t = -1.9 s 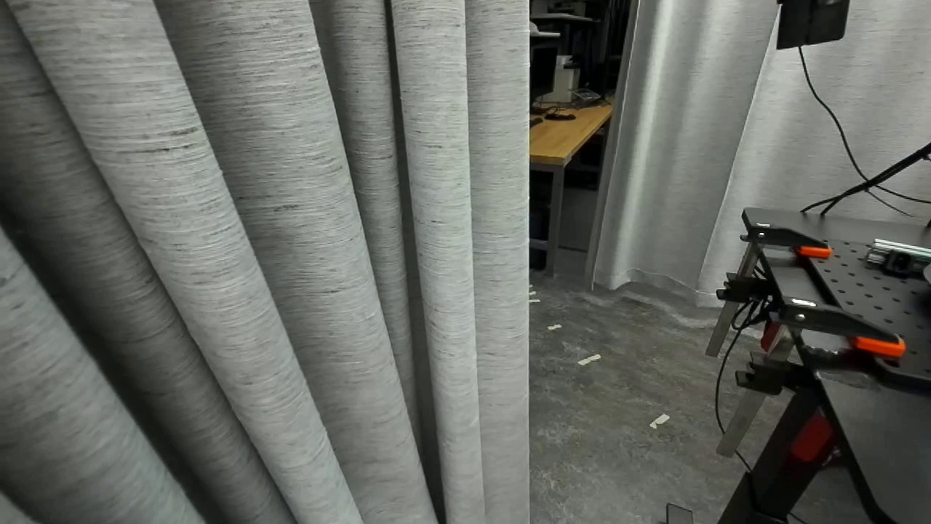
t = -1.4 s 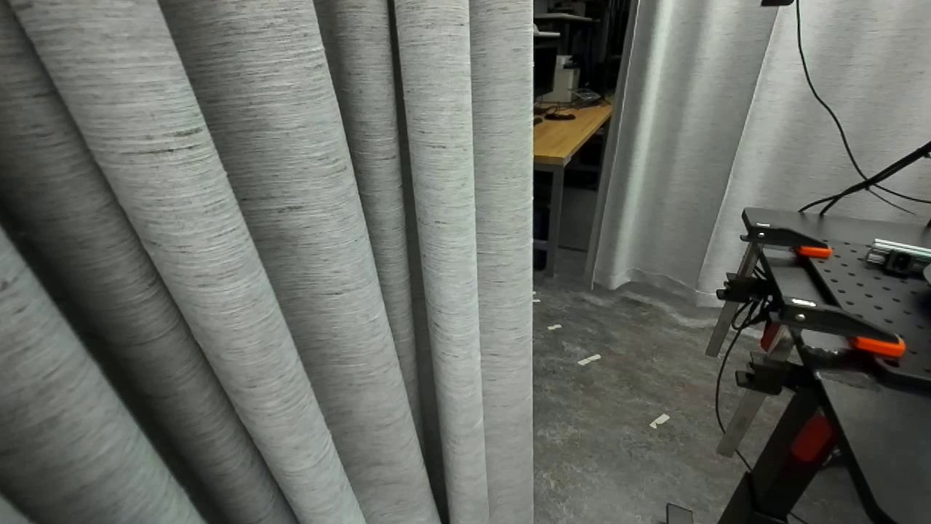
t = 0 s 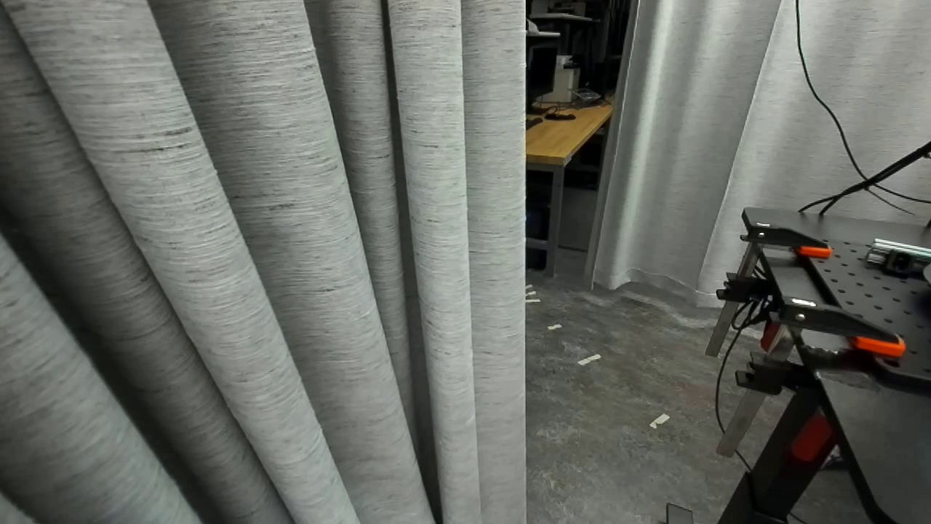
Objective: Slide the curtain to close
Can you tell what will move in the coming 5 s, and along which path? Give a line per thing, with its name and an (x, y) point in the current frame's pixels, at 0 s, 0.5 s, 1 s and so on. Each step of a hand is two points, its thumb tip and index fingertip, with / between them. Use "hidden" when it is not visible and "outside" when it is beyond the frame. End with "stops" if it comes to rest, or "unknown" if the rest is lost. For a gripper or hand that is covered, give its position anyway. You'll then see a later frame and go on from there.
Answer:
white VR controller: hidden hidden (920, 82) (902, 88) (885, 120) (879, 142) (891, 144) (874, 134) (869, 129) (870, 123) (863, 111)
human hand: outside outside (919, 73)/(901, 73) (899, 77)/(877, 75) (881, 109)/(853, 113) (873, 131)/(841, 139) (887, 134)/(851, 142) (867, 124)/(840, 133) (864, 119)/(842, 130) (867, 113)/(842, 124) (860, 104)/(839, 115)

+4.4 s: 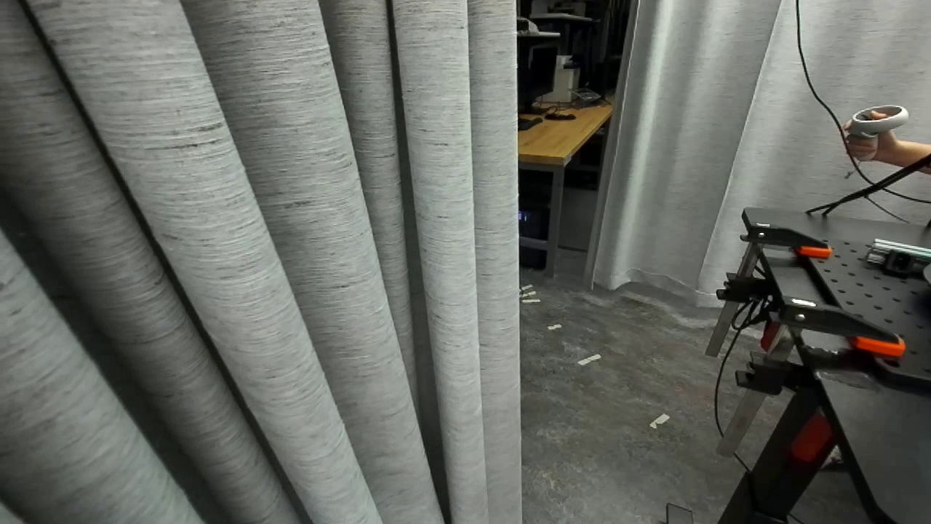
grey fabric curtain: (260, 262) (259, 262) (265, 261) (281, 258) (289, 257) (295, 254) (302, 250) stops
white VR controller: (871, 125) (864, 113) (861, 103) (875, 95) (899, 85) (919, 80) hidden hidden hidden hidden hidden
human hand: (868, 115)/(844, 125) (860, 105)/(838, 117) (863, 100)/(844, 108) (878, 93)/(861, 100) (902, 85)/(886, 92) (924, 82)/(911, 90) outside outside outside outside outside

